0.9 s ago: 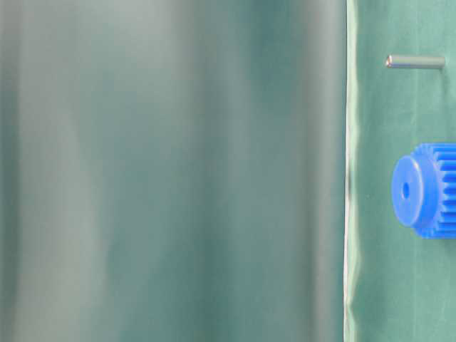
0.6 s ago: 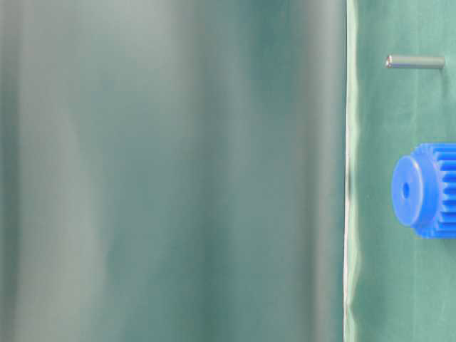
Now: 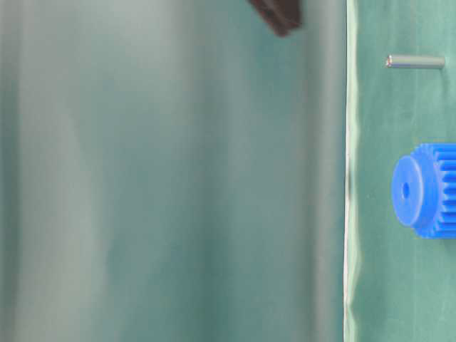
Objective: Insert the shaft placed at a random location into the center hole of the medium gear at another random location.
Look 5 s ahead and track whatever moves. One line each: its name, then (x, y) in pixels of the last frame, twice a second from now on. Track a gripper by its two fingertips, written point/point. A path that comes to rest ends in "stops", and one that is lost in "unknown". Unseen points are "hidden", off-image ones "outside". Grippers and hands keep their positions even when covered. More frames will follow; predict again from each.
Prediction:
silver metal shaft: (415, 62) (415, 62) (415, 62) (401, 64) (373, 68) (346, 95) (346, 154) (360, 180) (382, 189) (405, 190) (420, 191)
black robot gripper: (296, 26)/(283, 33) (401, 68)/(377, 66) (409, 76)/(392, 73) (386, 78)/(378, 76) (355, 82)/(351, 81) (328, 111)/(325, 109) (328, 170)/(324, 168) (342, 197)/(338, 195) (364, 206)/(361, 203) (389, 206)/(385, 204) (400, 207)/(394, 205)

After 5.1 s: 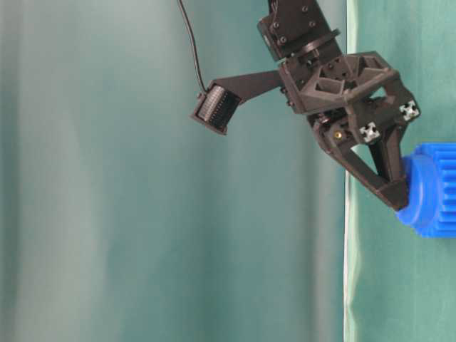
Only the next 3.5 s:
black robot gripper: (402, 208)/(395, 205) (363, 191)/(357, 190) (325, 175)/(320, 174) (286, 158)/(282, 158) (262, 89)/(254, 92) (253, 54)/(244, 61) stops

